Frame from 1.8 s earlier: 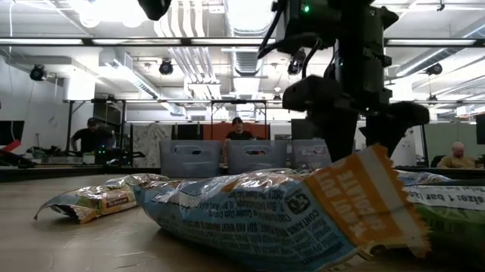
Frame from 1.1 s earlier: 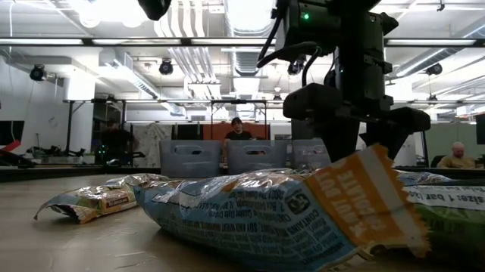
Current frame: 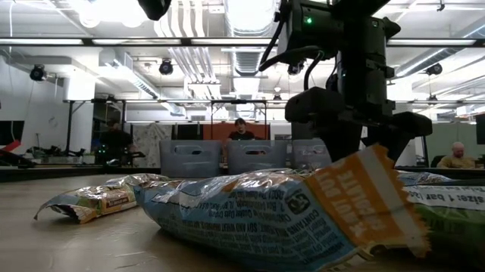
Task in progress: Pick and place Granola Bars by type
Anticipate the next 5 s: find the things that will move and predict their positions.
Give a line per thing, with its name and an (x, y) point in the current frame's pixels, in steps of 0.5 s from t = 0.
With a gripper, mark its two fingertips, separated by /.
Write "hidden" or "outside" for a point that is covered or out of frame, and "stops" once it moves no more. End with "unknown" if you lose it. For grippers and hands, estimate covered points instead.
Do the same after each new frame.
blue and orange granola bar: hidden hidden hidden hidden hidden hidden (388, 157) (362, 134) (334, 117) (332, 120) (330, 122)
robot's right gripper: (348, 189)/(376, 191) (352, 189)/(373, 192) (352, 189)/(366, 191) (355, 190)/(365, 191) (356, 190)/(365, 191) (357, 188)/(365, 189) (346, 162)/(353, 164) (327, 138)/(333, 140) (312, 119)/(317, 121) (313, 112)/(317, 114) (318, 117)/(322, 119)

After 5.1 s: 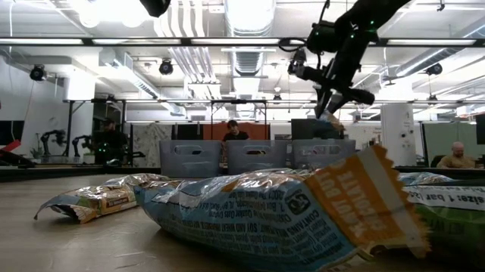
robot's right gripper: (317, 119)/(321, 121) (316, 133)/(320, 135) (316, 141)/(320, 142) (311, 138)/(321, 142) (309, 121)/(315, 124) (299, 101)/(301, 102) (293, 84)/(293, 84) (308, 36)/(308, 36) (313, 23)/(313, 23) (315, 28)/(315, 28) (318, 32)/(318, 32)

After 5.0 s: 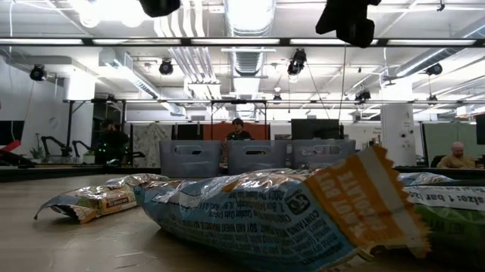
robot's left gripper: outside (153, 2)/outside (138, 16)/outside (135, 30)/(145, 8) (144, 41)/(160, 26) (130, 60)/(150, 48) (133, 90)/(153, 80) (141, 98)/(161, 88) (142, 107)/(163, 99) (145, 107)/(172, 95) (117, 126)/(159, 112)
robot's right gripper: (318, 32)/(318, 32) (322, 35)/(322, 35) (322, 36)/(322, 36) (324, 39)/(324, 39) (328, 46)/(329, 46) (327, 47)/(327, 47) (327, 47)/(327, 47) (325, 49)/(325, 49) stops

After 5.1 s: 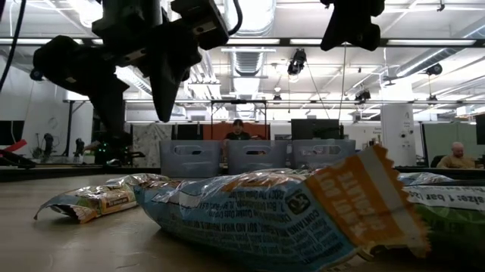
pale green and orange granola bar: (99, 198) (99, 198) (99, 198) (99, 198) (96, 198) (93, 198) (93, 196) (103, 189) (153, 168) (156, 188) (156, 188)
robot's left gripper: (111, 130)/(155, 117) (114, 152)/(158, 144) (115, 177)/(159, 173) (112, 190)/(156, 189) (112, 192)/(147, 191) (118, 192)/(139, 191) (121, 192)/(136, 191) (127, 183)/(141, 182) (158, 134)/(170, 132) (158, 137)/(170, 135) (175, 143)/(198, 138)

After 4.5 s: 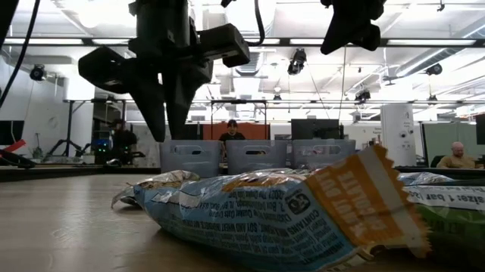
pale green and orange granola bar: (156, 188) (156, 188) (156, 188) (156, 188) (154, 189) (152, 190) (150, 190) (136, 189) (139, 189) (144, 184) (164, 166)
robot's left gripper: (158, 137)/(170, 135) (175, 143)/(198, 138) (162, 153)/(192, 149) (173, 160)/(202, 156) (169, 179)/(198, 177) (162, 183)/(192, 181) (159, 189)/(185, 189) (167, 189)/(178, 189) (167, 189)/(177, 189) (168, 189)/(176, 189) (178, 173)/(187, 172)

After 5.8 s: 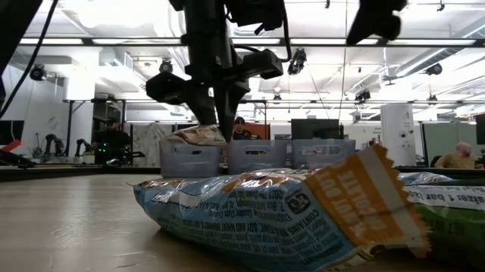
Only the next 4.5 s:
pale green and orange granola bar: (198, 137) (222, 121) (245, 106) (263, 87) (284, 75) (291, 73) (293, 74) (301, 81) (309, 99) (311, 113)
robot's left gripper: (214, 141)/(222, 139) (236, 125)/(242, 123) (258, 103)/(264, 101) (270, 84)/(275, 82) (289, 69)/(294, 66) (293, 65)/(297, 62) (291, 66)/(294, 62) (301, 74)/(304, 70) (307, 94)/(311, 91) (304, 111)/(307, 108)
robot's right gripper: (347, 45)/(347, 45) (377, 13)/(377, 13) (398, 21)/(398, 21) (400, 20)/(400, 20) (400, 21)/(400, 21) (398, 22)/(398, 22) (398, 22)/(398, 22) (396, 23)/(396, 23) (396, 23)/(396, 23) (396, 28)/(396, 28)

